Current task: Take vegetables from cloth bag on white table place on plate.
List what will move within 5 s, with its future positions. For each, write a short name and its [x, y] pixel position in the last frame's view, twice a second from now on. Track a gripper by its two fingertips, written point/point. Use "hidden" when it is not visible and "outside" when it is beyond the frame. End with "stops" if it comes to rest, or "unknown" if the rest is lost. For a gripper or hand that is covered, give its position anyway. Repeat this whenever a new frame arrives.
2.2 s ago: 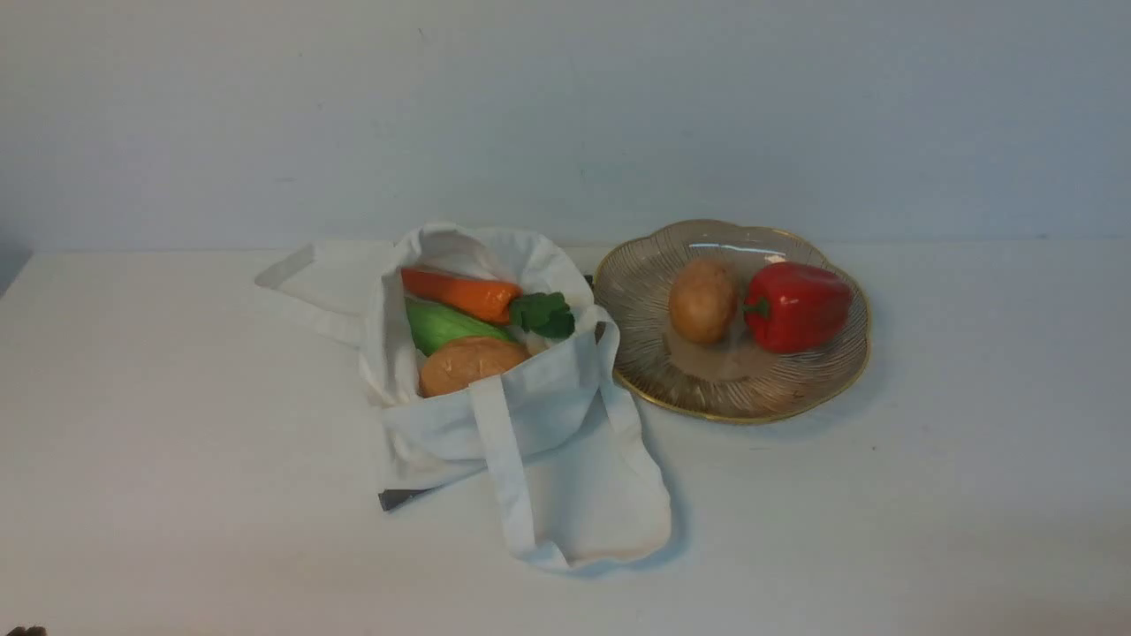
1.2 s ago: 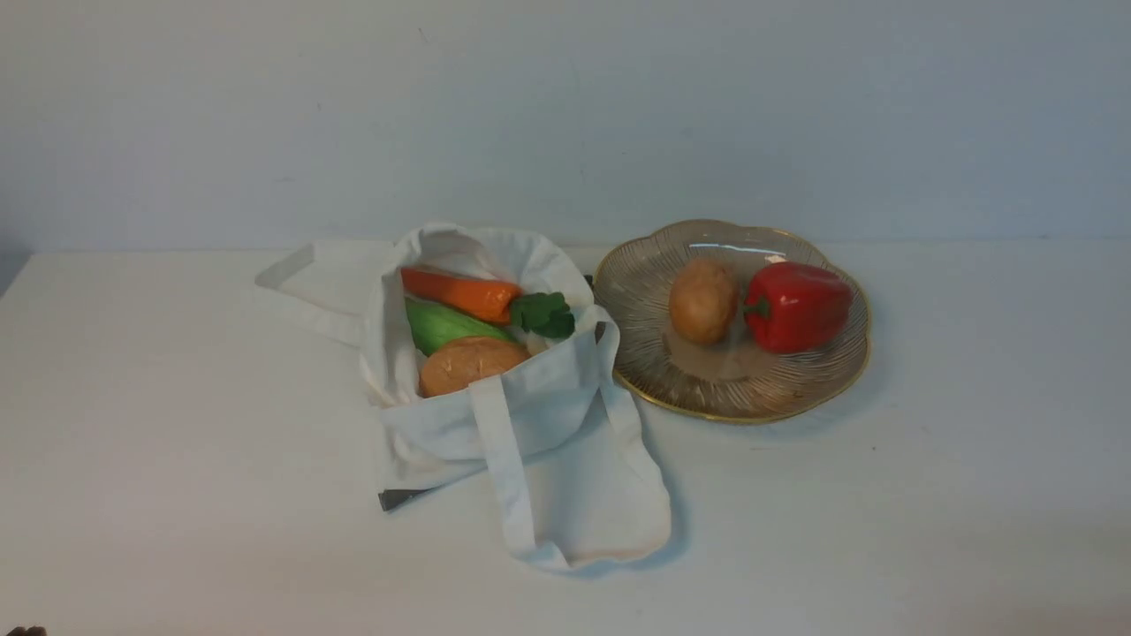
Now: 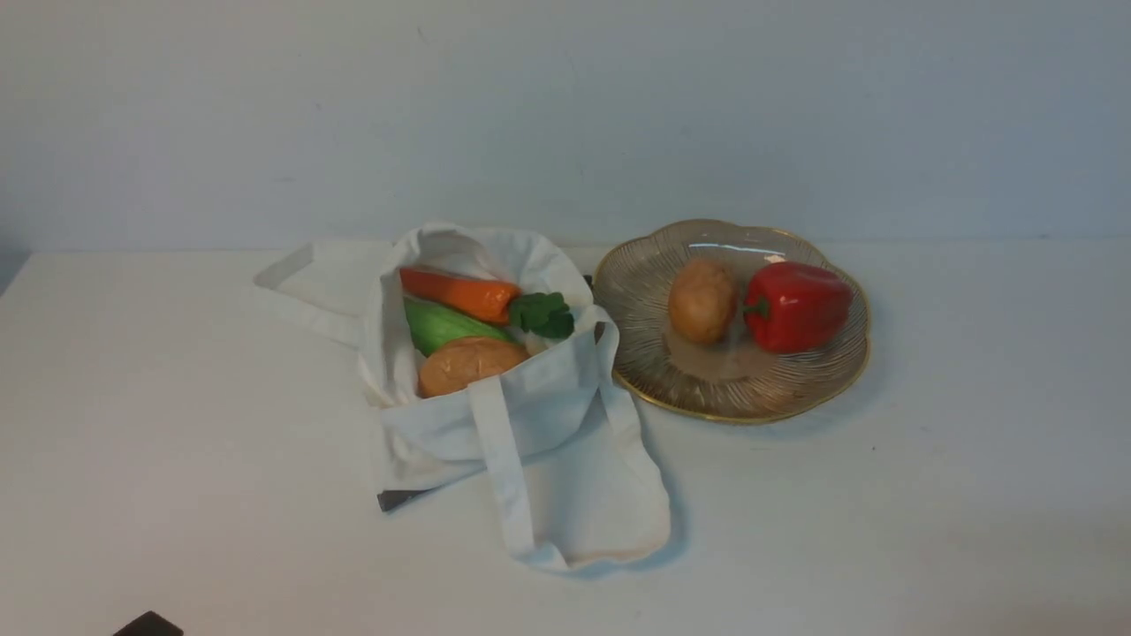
large brown potato: [474, 369] [474, 369] [474, 369] [474, 369] [474, 369] [475, 375] [476, 373] [477, 372] [477, 371] [481, 314] [568, 292]
robot's left gripper: outside [196, 554]/[196, 554] [296, 351]/[296, 351] [429, 301]/[459, 315] [424, 332]/[482, 372] [447, 349]/[498, 393] [482, 351]/[486, 354] [475, 355]/[487, 366] [462, 346]/[504, 390] [459, 336]/[495, 374] [556, 237]/[611, 259]

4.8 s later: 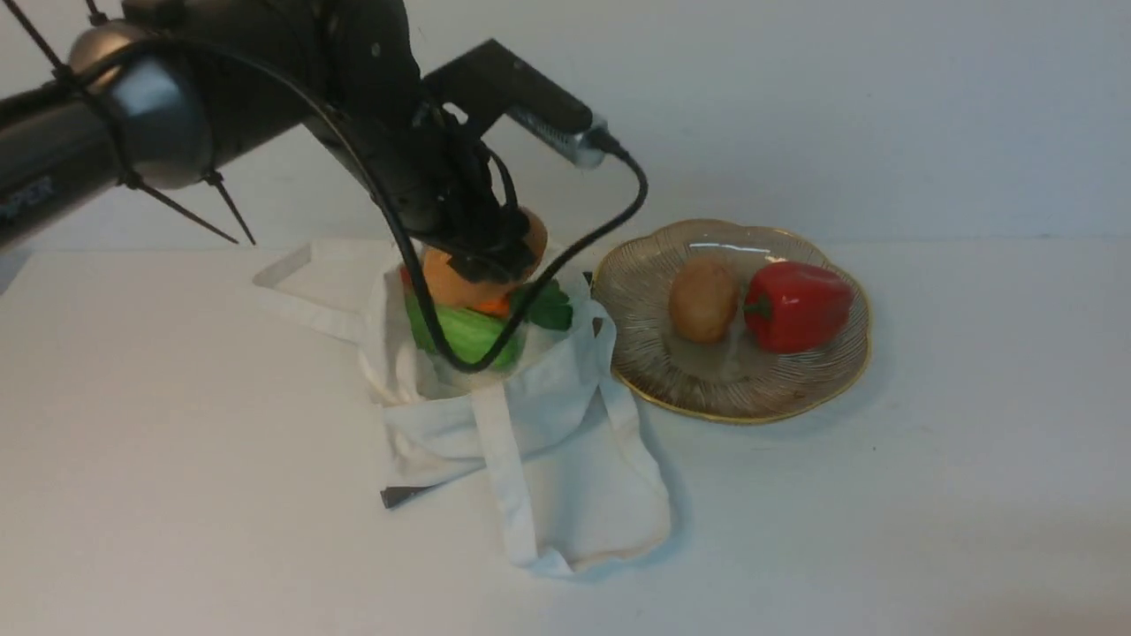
large brown potato: [484, 258] [693, 343] [733, 337] [735, 375] stops
robot's left gripper: [460, 234]/[505, 273] [666, 308]/[720, 330] [722, 311]/[776, 341] [730, 289]/[794, 327] [644, 231]/[644, 231] [302, 447]/[302, 447] [350, 568]/[350, 568] [341, 609]/[341, 609] [230, 571]/[230, 571] outside outside

